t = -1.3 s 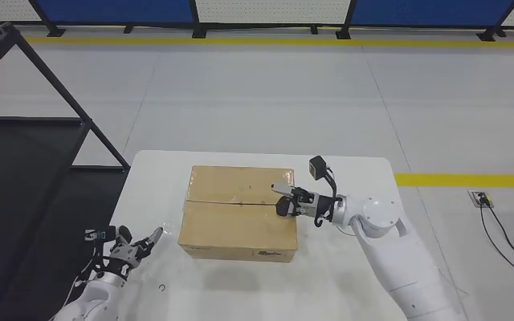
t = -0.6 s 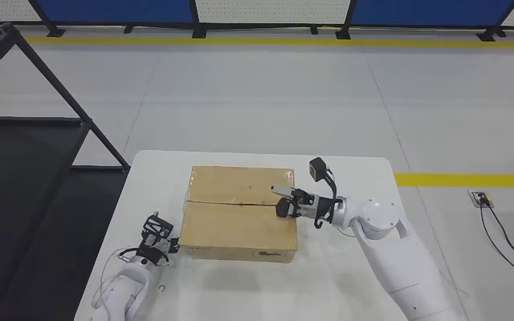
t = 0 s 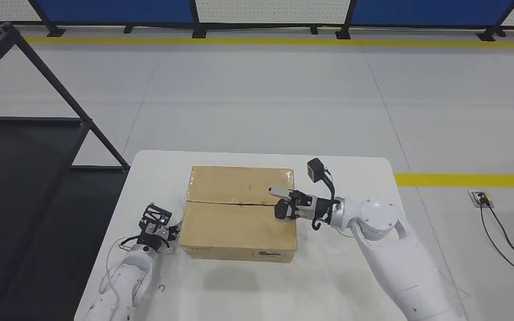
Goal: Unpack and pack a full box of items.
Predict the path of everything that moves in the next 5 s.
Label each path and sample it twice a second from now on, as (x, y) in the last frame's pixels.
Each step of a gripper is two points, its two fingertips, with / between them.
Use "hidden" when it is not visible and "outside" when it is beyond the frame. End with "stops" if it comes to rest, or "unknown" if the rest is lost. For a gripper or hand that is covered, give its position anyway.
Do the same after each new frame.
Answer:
robot's left gripper: (147, 204)/(187, 221) (121, 208)/(165, 222) (137, 216)/(179, 236) (151, 205)/(190, 224) (135, 200)/(181, 212) (111, 218)/(160, 227) (58, 229)/(101, 219) (84, 231)/(107, 218) (149, 240)/(123, 208) (155, 237)/(137, 206) (176, 231)/(166, 199)

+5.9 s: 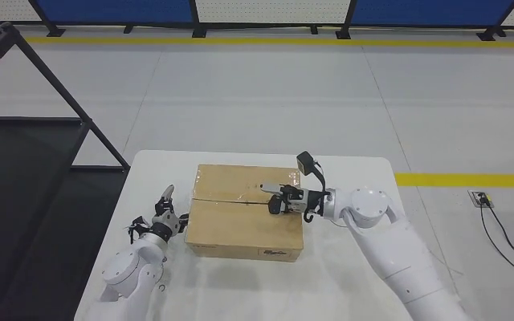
clear packing tape strip: (179, 211) (177, 209) (177, 211) (179, 210) (175, 206) (172, 202) (172, 198) (170, 194) (165, 191) (160, 190) (157, 189)
robot's left gripper: (192, 217)/(169, 184) (184, 213)/(157, 184) (179, 218)/(152, 189) (190, 216)/(163, 187) (176, 209)/(141, 186) (190, 214)/(159, 186) (185, 203)/(148, 180) (174, 191)/(133, 173) (162, 184)/(115, 169) (147, 184)/(96, 172) (143, 184)/(94, 169)

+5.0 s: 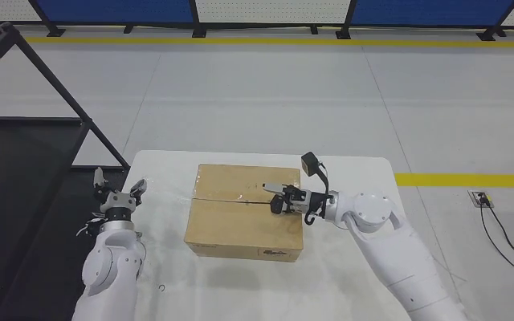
clear packing tape strip: (157, 189) (153, 181) (158, 174) (174, 169) (201, 173) (220, 182) (229, 189) (232, 193) (233, 196) stops
robot's left gripper: (143, 184)/(94, 169) (136, 175)/(82, 162) (143, 167)/(87, 154) (177, 164)/(132, 147) (208, 171)/(177, 150) (235, 179)/(218, 155) (248, 183)/(236, 158) (201, 176)/(165, 155) (157, 203)/(109, 175) (186, 194)/(149, 160) (199, 196)/(177, 163)
robot's right gripper: (264, 185)/(273, 204) (266, 178)/(277, 199) (267, 175)/(277, 197) (268, 175)/(278, 197) (269, 175)/(279, 198) (270, 176)/(279, 198) (271, 178)/(280, 199) (273, 178)/(281, 198) stops

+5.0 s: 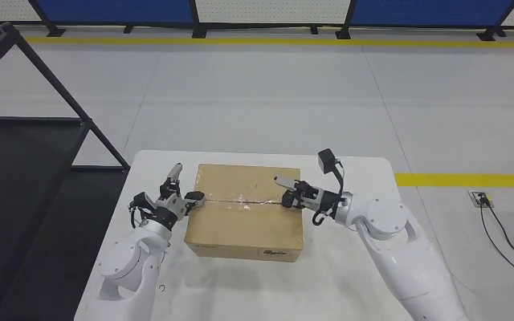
robot's left gripper: (199, 196)/(177, 163) (201, 197)/(176, 164) (201, 197)/(176, 164) (201, 197)/(176, 164) (201, 197)/(176, 164) (201, 197)/(176, 164) (190, 192)/(159, 162) (158, 192)/(115, 166) (144, 199)/(94, 177) (128, 208)/(74, 190) (116, 211)/(55, 198)
robot's right gripper: (276, 178)/(285, 197) (264, 172)/(271, 187) (240, 195)/(240, 195) (219, 199)/(219, 199) (223, 195)/(224, 195) (228, 195)/(228, 195) (250, 199)/(250, 199) (274, 197)/(274, 197) (256, 199)/(256, 199) (223, 197)/(223, 197) (201, 198)/(201, 198)

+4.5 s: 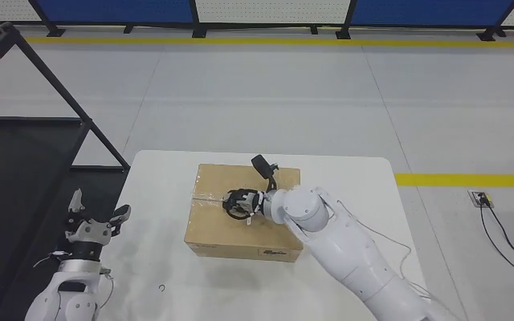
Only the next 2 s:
robot's left gripper: (128, 208)/(74, 190) (116, 211)/(55, 198) stops
robot's right gripper: (223, 197)/(223, 197) (201, 198)/(201, 198) (196, 182)/(196, 182) (242, 155)/(242, 156) (311, 149)/(294, 164)

